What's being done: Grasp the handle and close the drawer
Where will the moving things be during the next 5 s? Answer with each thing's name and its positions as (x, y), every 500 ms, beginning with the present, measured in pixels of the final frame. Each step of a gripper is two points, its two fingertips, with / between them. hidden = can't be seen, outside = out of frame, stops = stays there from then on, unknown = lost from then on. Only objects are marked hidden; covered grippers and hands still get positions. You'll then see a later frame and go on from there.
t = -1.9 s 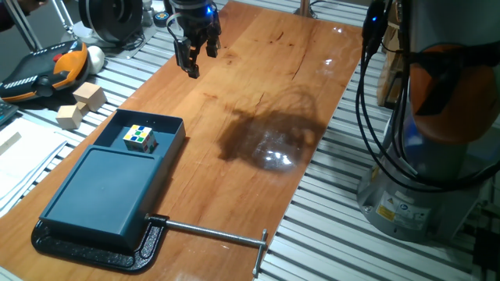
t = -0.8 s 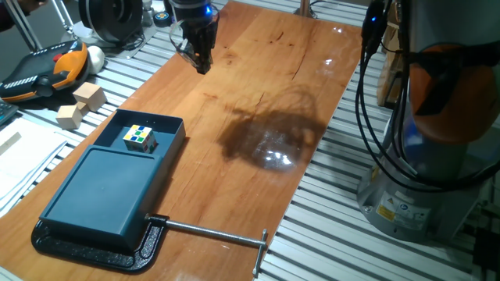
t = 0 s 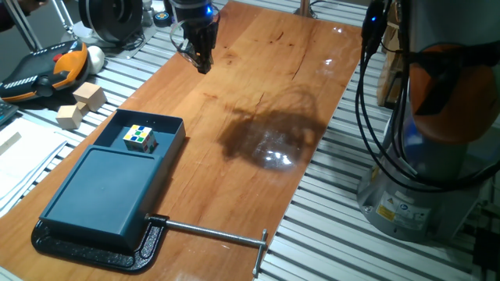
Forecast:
gripper: (204, 70)/(205, 70) (203, 78)/(203, 78) (200, 84)/(200, 84) (199, 89)/(199, 89) (197, 92)/(197, 92) (193, 90)/(193, 90) (194, 91)/(194, 91) (194, 91)/(194, 91) (193, 91)/(193, 91) (185, 90)/(185, 90) (180, 94)/(180, 94)

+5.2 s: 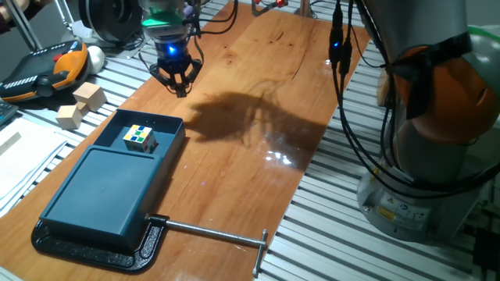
gripper: (181, 95)/(181, 95) (180, 96)/(181, 96) (176, 96)/(176, 96) (171, 97)/(171, 97) (166, 101)/(166, 101) (163, 106)/(163, 106) (163, 106)/(163, 106) (163, 106)/(163, 106) (163, 107)/(163, 107) (158, 107)/(167, 109) (149, 106)/(169, 110)

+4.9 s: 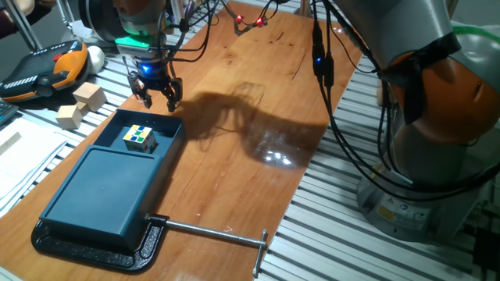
gripper: (151, 107)/(169, 110) (147, 109)/(167, 113) (144, 112)/(164, 116) (143, 114)/(163, 119) (143, 116)/(163, 120) (144, 117)/(162, 120) (147, 118)/(160, 121) (147, 118)/(160, 121) (147, 118)/(160, 120) (146, 119)/(158, 121) (144, 121)/(157, 123)

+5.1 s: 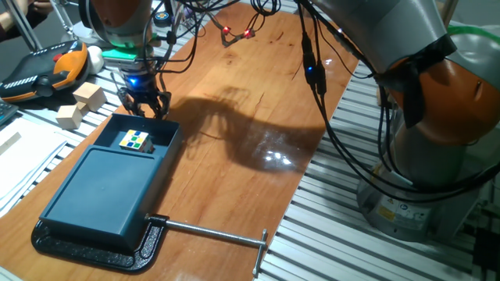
dark blue plastic drawer: (130, 158) (128, 160) (126, 165) (124, 167) (123, 170) (121, 174) (120, 177) (118, 180) (116, 183) (114, 185) (113, 188)
small Rubik's cube: (136, 144) (134, 146) (132, 150) (131, 152) (129, 155) hidden hidden hidden hidden hidden hidden
gripper: (143, 122)/(157, 123) (142, 123)/(155, 125) (140, 127)/(153, 128) (139, 130)/(152, 132) (138, 133)/(151, 134) (136, 135)/(150, 137) (135, 138)/(149, 139) (134, 141)/(148, 143) (132, 143)/(146, 145) (130, 145)/(144, 147) (130, 147)/(143, 149)

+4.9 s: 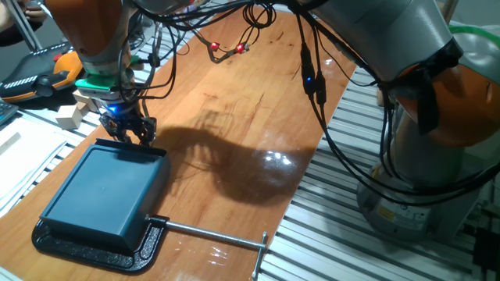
dark blue plastic drawer: (113, 187) (112, 190) (111, 191) (110, 193) stops
gripper: (130, 147)/(143, 149) (129, 148)/(143, 150) (128, 150)/(142, 152) (127, 152)/(141, 154) (126, 154)/(140, 156) (126, 155)/(139, 158) (124, 154)/(141, 157) (116, 146)/(146, 152) (120, 127)/(148, 131) (138, 109)/(153, 110) (154, 99)/(154, 99)

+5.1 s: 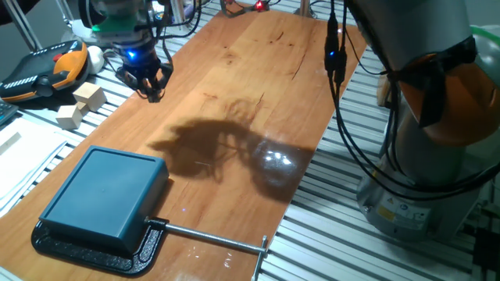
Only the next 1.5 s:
gripper: (155, 98)/(155, 98) (160, 90)/(161, 90) (168, 88)/(168, 88) (173, 87)/(173, 87)

